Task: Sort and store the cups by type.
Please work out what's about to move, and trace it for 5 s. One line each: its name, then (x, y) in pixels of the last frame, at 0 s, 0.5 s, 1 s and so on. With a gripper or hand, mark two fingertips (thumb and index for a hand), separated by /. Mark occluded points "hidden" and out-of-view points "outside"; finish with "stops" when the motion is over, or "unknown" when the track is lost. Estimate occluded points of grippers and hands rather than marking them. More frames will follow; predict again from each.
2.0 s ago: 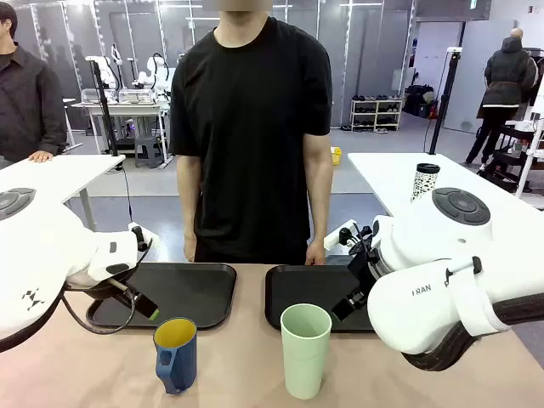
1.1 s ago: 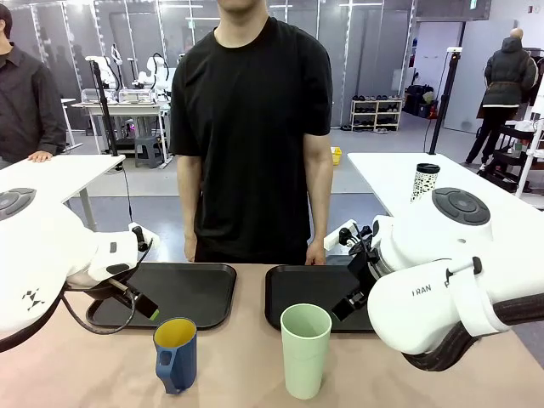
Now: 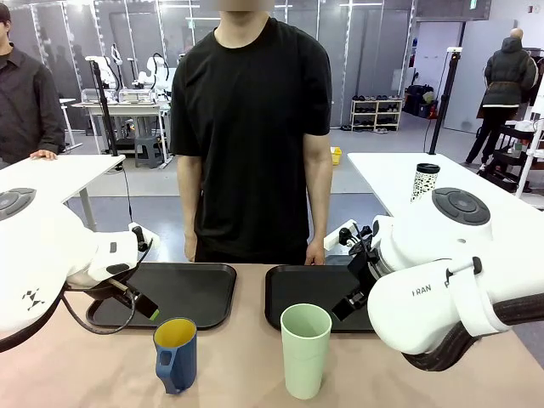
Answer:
hand on the right: (307, 265)/(315, 273) (307, 265)/(316, 273) (307, 265)/(316, 273) (307, 265)/(315, 273) (306, 264)/(314, 272) (306, 264)/(314, 272) (306, 264)/(314, 272) (306, 264)/(314, 272) (306, 265)/(314, 273) (298, 217)/(310, 220) (284, 94)/(301, 85)
background person's hand: (31, 156)/(47, 158) (33, 155)/(47, 159) (36, 154)/(48, 158) (37, 154)/(49, 158) (37, 154)/(49, 158) (37, 154)/(49, 158) (37, 153)/(49, 157) (40, 150)/(54, 155) (45, 152)/(58, 155) (59, 153)/(71, 155) (87, 152)/(96, 154)
robot's left gripper: (154, 314)/(127, 296) (155, 308)/(127, 289) (167, 263)/(134, 245) (171, 258)/(138, 239) (165, 258)/(132, 239) (116, 265)/(85, 252) (117, 254)/(86, 244) stops
robot's right gripper: (367, 293)/(338, 314) (375, 284)/(345, 304) (387, 228)/(348, 248) (384, 222)/(344, 246) (392, 226)/(352, 250) (435, 247)/(396, 262) stops

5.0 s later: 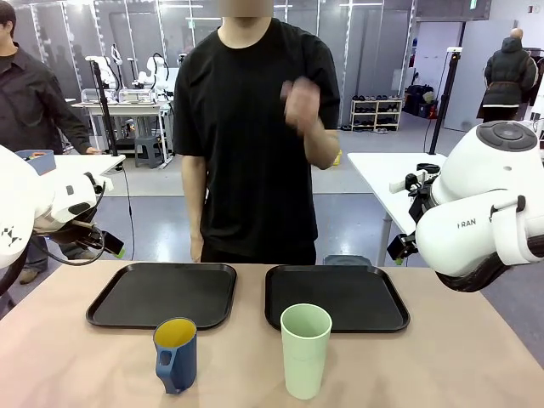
hand on the left: (198, 261)/(196, 269) (185, 258)/(182, 267) (185, 258)/(182, 268) (197, 263)/(194, 272) (200, 266)/(197, 275) stops
hand on the right: (284, 94)/(301, 85) (260, 216)/(282, 247) (260, 215)/(282, 246) (265, 221)/(283, 254) stops
background person's hand: (87, 152)/(96, 154) (94, 154)/(104, 156) (94, 154)/(104, 156) (94, 154)/(104, 156) (86, 154)/(94, 156) (82, 154)/(90, 156) (82, 154)/(89, 156) (49, 138)/(61, 146) (19, 153)/(26, 157) (18, 155)/(28, 158) (20, 156)/(31, 158)
robot's right gripper: (434, 249)/(397, 260) (434, 249)/(397, 260) (434, 249)/(397, 260) (434, 249)/(397, 260) (432, 248)/(407, 271) (435, 236)/(431, 269) (432, 243)/(438, 276) (431, 243)/(437, 276) (406, 266)/(415, 298) (368, 279)/(378, 312) (353, 280)/(362, 311)

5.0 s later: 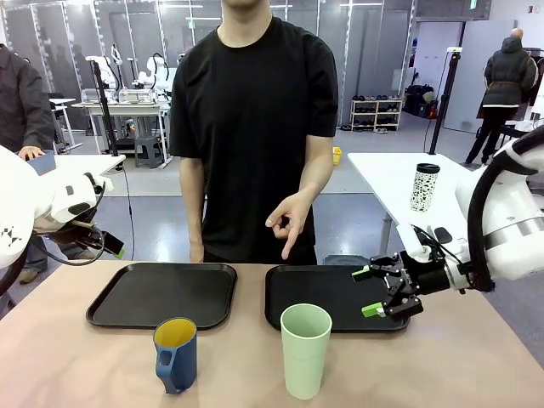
robot's right gripper: (353, 280)/(362, 311) (348, 275)/(358, 305) (348, 276)/(358, 305) (343, 291)/(354, 321) (334, 301)/(347, 334) (330, 315)/(345, 349) (320, 323)/(336, 359) (314, 330)/(330, 365) (307, 327)/(323, 361) (301, 329)/(317, 361) (293, 334)/(310, 366)

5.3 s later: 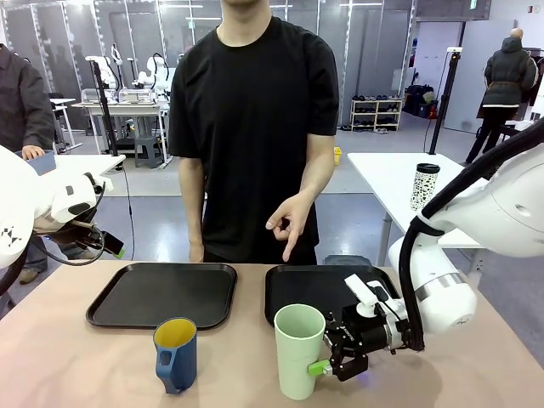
light green cup: (298, 351) (297, 351) (296, 351) (295, 350) (296, 346) (305, 334) (320, 323) stops
hand on the right: (268, 228)/(285, 260) (268, 227)/(285, 260) (268, 227)/(285, 260) (269, 226)/(284, 254) (281, 232)/(284, 239) (316, 262)/(323, 266) (308, 264)/(318, 271) (307, 264)/(317, 271) (307, 264)/(317, 271) (291, 234)/(301, 241) (287, 197)/(300, 224)
robot's right gripper: (288, 338)/(306, 370) (283, 341)/(301, 373) (279, 343)/(298, 374) (275, 345)/(291, 371) (276, 344)/(293, 372) (290, 324)/(306, 353) (300, 316)/(316, 347) stops

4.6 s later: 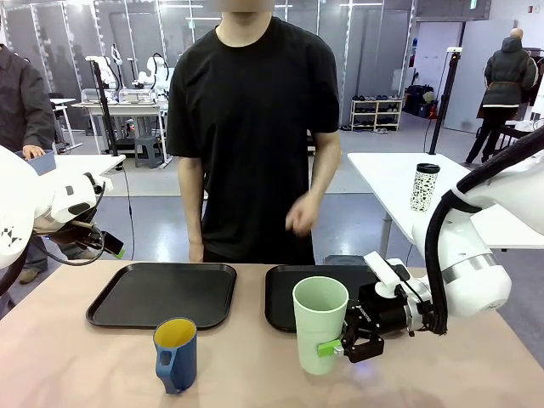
light green cup: (320, 325) (320, 325) (320, 325) (320, 325) (329, 294) (340, 252) (349, 239) (349, 249) (345, 260) (342, 268) (342, 270)
hand on the left: (201, 264)/(198, 273) (199, 263)/(196, 271) (189, 258)/(185, 266) (189, 259)/(185, 267) (196, 263)/(193, 271) (201, 266)/(199, 274) stops
hand on the right: (287, 227)/(297, 234) (286, 190)/(301, 221) (279, 213)/(298, 243) (276, 213)/(294, 243) (275, 218)/(291, 249) (278, 222)/(293, 254) stops
robot's right gripper: (300, 318)/(316, 349) (300, 318)/(316, 349) (300, 318)/(316, 349) (300, 318)/(316, 349) (311, 291)/(323, 319) (327, 243)/(333, 264) (335, 233)/(340, 252) (337, 243)/(341, 261) (334, 257)/(335, 274) (333, 263)/(332, 280) (333, 265)/(332, 282)

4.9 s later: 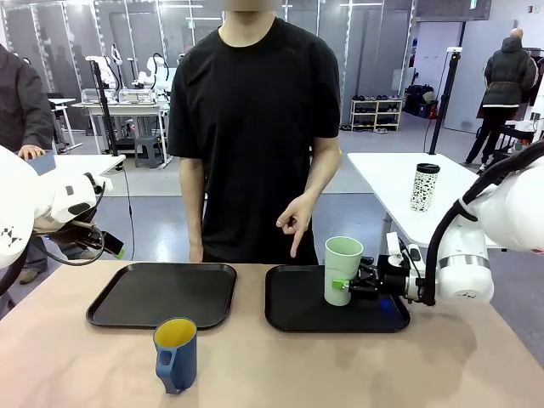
hand on the left: (201, 266)/(199, 275) (201, 266)/(199, 275) (202, 266)/(199, 275) (202, 267)/(200, 275) (203, 266)/(200, 275) (203, 266)/(200, 275) (203, 266)/(200, 275) (203, 265)/(200, 274) (203, 264)/(200, 273) (197, 181)/(191, 192) (190, 98)/(182, 111)
hand on the right: (278, 225)/(292, 257) (278, 225)/(293, 257) (294, 241)/(306, 262) (311, 257)/(319, 268) (315, 264)/(324, 271) stops
background person's hand: (20, 155)/(30, 158) (20, 155)/(31, 157) (26, 149)/(34, 152) (32, 143)/(37, 147) (28, 148)/(32, 152) (23, 151)/(27, 155) (58, 153)/(73, 153) (84, 152)/(95, 153) (110, 150)/(116, 153) (115, 151)/(121, 155) (120, 152)/(125, 157)
robot's right gripper: (332, 265)/(332, 282) (334, 266)/(333, 284) (338, 266)/(337, 285) (353, 267)/(352, 285) (381, 267)/(380, 285) (389, 269)/(387, 288) (389, 269)/(387, 288) (389, 269)/(387, 288) (389, 269)/(387, 288) (399, 272)/(398, 294) (423, 290)/(426, 321)

